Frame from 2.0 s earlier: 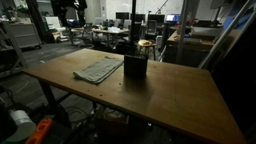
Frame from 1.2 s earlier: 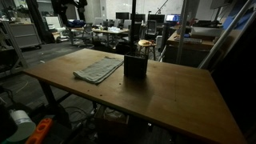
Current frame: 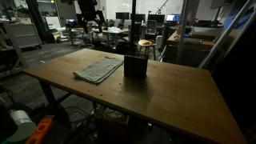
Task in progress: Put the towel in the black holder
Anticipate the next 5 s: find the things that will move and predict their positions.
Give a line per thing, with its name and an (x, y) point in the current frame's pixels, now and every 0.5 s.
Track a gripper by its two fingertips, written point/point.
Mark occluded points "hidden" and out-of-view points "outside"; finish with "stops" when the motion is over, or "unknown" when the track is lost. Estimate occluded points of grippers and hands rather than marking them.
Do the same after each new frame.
grey towel: (100, 70) (100, 70) (100, 70) (100, 70) (100, 70) (101, 70) (102, 69) (105, 66) (115, 62) (126, 54) (136, 47)
gripper: (101, 32)/(88, 34) (106, 44)/(94, 45) (106, 55)/(94, 55) (105, 59)/(94, 59) (111, 65)/(101, 64) (111, 66)/(106, 66) (110, 62)/(110, 61) (113, 55)/(112, 55) (119, 48)/(118, 48) (126, 38)/(125, 38) (140, 32)/(139, 32)

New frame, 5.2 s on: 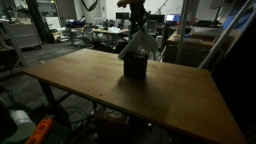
grey towel: (140, 45) (139, 48) (138, 52) (136, 54) (135, 55) (132, 58) (132, 58) (134, 58) stops
gripper: (144, 32)/(143, 32) (143, 36)/(142, 36) (140, 42)/(139, 42) (134, 49)/(134, 49) (136, 54)/(135, 54) (139, 63)/(138, 63) (140, 65)/(140, 65) (145, 64)/(138, 63) (151, 50)/(139, 50) (143, 43)/(130, 43) (131, 43)/(118, 42)

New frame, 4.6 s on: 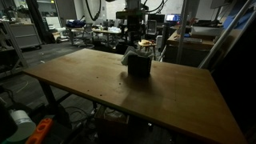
gripper: (140, 42)/(128, 42) (130, 44)/(116, 42) (124, 50)/(111, 49) (126, 51)/(113, 52) (123, 47)/(111, 49) (124, 47)/(112, 50) (125, 46)/(114, 51) (131, 49)/(122, 55) (134, 49)/(129, 53) (133, 50)/(133, 50) (139, 45)/(138, 45)

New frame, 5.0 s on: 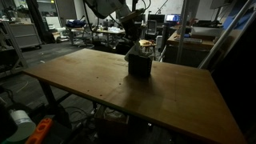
gripper: (139, 45)/(138, 45) (145, 44)/(145, 45) (143, 53)/(143, 54) (138, 58)/(137, 58) (139, 60)/(139, 61) (143, 62)/(140, 62) (149, 50)/(138, 51) (139, 41)/(126, 42) (128, 45)/(115, 45) (130, 47)/(118, 48) (132, 50)/(121, 53)

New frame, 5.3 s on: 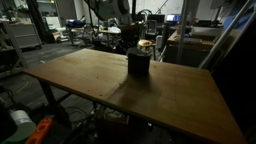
gripper: (134, 52)/(127, 54) (134, 50)/(133, 50) (139, 45)/(138, 46) (145, 46)/(144, 46) (143, 49)/(142, 49) (139, 52)/(138, 52) (138, 58)/(137, 58) (138, 59)/(136, 59) (143, 57)/(134, 57) (145, 45)/(132, 46) (151, 45)/(138, 46)

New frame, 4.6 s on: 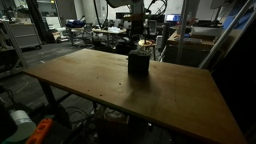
gripper: (145, 44)/(133, 45) (152, 46)/(139, 47) (153, 52)/(141, 52) (156, 52)/(143, 53) (152, 55)/(146, 55) (149, 53)/(148, 53) (145, 50)/(144, 50) (141, 56)/(140, 56) (138, 64)/(137, 64) (143, 58)/(134, 57) (143, 47)/(130, 47)

